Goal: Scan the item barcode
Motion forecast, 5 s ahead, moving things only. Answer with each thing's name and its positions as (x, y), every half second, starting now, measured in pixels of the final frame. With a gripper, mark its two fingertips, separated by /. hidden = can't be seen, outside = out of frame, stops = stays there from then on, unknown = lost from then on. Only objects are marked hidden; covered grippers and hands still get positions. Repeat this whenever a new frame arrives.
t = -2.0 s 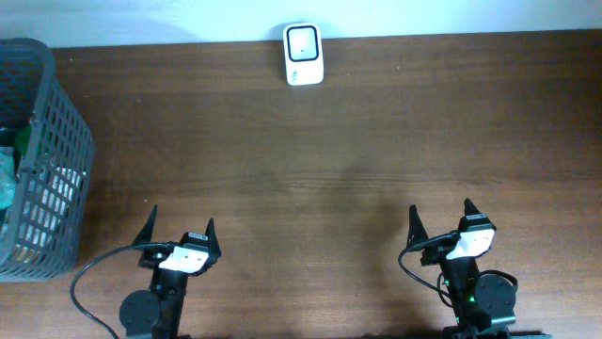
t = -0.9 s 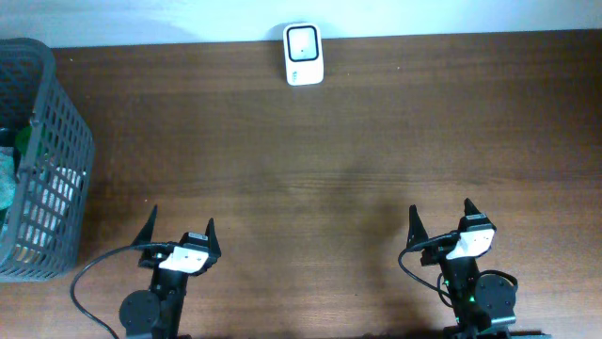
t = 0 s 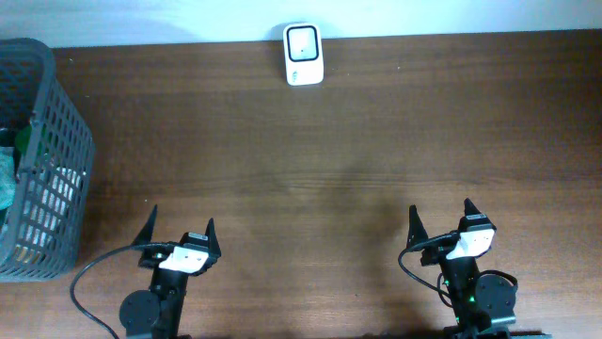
green-lidded jar: (30, 143) (30, 143) (30, 143) (30, 143) (30, 143) hidden hidden hidden hidden hidden (14, 123)
robot's left gripper: (162, 213)/(214, 223) (171, 210)/(226, 218) (153, 155)/(210, 159) (123, 76)/(184, 75) outside outside/(30, 150) (5, 173)/(54, 155) (15, 168)/(43, 157) outside/(32, 133) (14, 162)/(49, 148) outside/(17, 120)

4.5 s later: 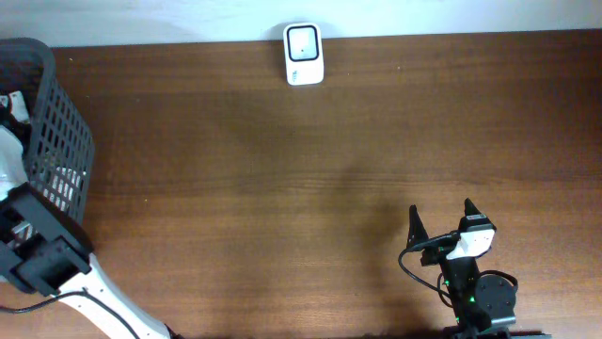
green-lidded jar: hidden (14, 123) hidden (319, 131) (346, 160) (366, 178) stops
robot's left gripper: (14, 162)/(49, 148) outside/(17, 120) (11, 54)/(59, 42) (274, 102)/(302, 107) (342, 144)/(365, 156) (355, 157)/(392, 178) (187, 48)/(241, 48) outside outside outside/(6, 186) outside

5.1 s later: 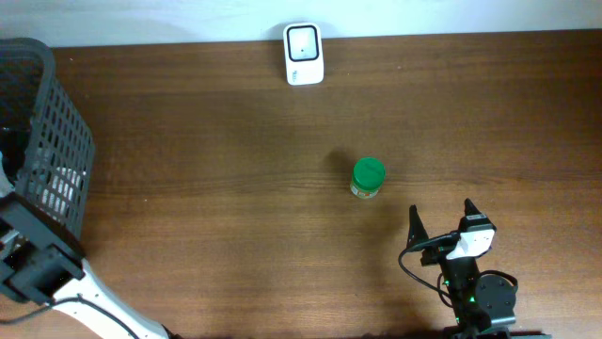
small teal packet: hidden hidden (285, 149) (321, 177) stops
white tube with gold cap: (47, 214) (47, 214) (47, 214) (47, 214) (47, 214) (47, 214) (47, 214) (32, 207) (37, 179) (203, 154) (273, 175)
robot's left gripper: outside (72, 69)/(72, 69) (293, 148)/(293, 148) (298, 170)/(341, 165) (44, 105)/(98, 68) outside (6, 254)/(46, 230) (37, 230)/(38, 230) outside (203, 122)/(203, 122) (271, 171)/(271, 171)

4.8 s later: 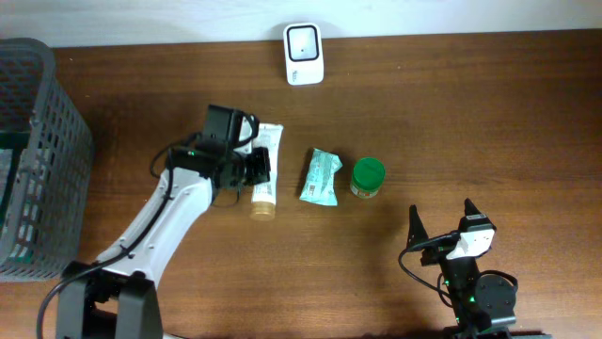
white tube with gold cap: (266, 171) (283, 179) stops
green and white 3M pouch: (17, 196) (17, 196) hidden (17, 196) (17, 196) (17, 196) (17, 196) hidden hidden (201, 135) (241, 183)
robot's left gripper: (266, 166)/(266, 166) (274, 177)/(291, 173) (137, 77)/(177, 69) outside outside/(19, 201) outside/(32, 205) (12, 210)/(12, 210) outside (36, 52)/(36, 52) (229, 143)/(229, 143) (240, 170)/(267, 166)

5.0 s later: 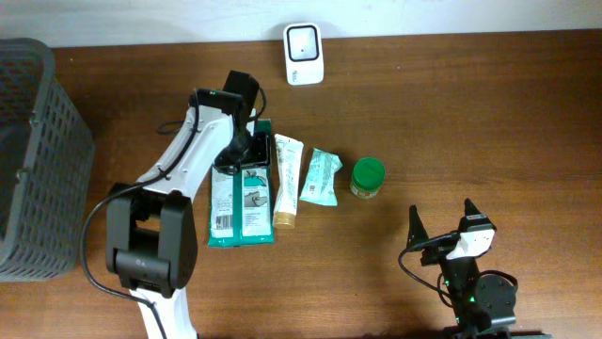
robot's left gripper: (240, 170)/(267, 166) outside/(38, 62) outside outside outside outside (131, 104)/(131, 104) (202, 189)/(202, 189) (189, 195)/(201, 192) (180, 132)/(210, 127) (169, 101)/(209, 95)
robot's right gripper: (415, 207)/(463, 201) (415, 207)/(463, 201) (415, 207)/(463, 201) (415, 207)/(463, 201) (415, 207)/(463, 201) (415, 207)/(463, 201) (415, 207)/(463, 201) (415, 207)/(463, 201) (415, 207)/(463, 201) (415, 207)/(464, 201) (434, 164)/(490, 160)

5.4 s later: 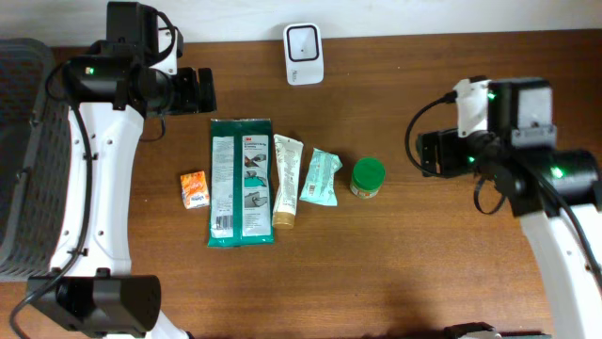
green-lidded jar: (367, 177) (367, 177) (368, 176) (370, 173) (369, 166) (365, 157) (337, 116) (330, 77) (322, 38) (316, 14) (312, 11)
robot's right gripper: (419, 144)/(472, 132) (355, 177)/(386, 151) (355, 189)/(381, 166) (356, 165)/(382, 167) (352, 166)/(384, 159) (360, 165)/(385, 162) (355, 120)/(365, 111) (349, 101)/(362, 81) (321, 13)/outside (319, 31)/(321, 9) (311, 39)/(316, 17)

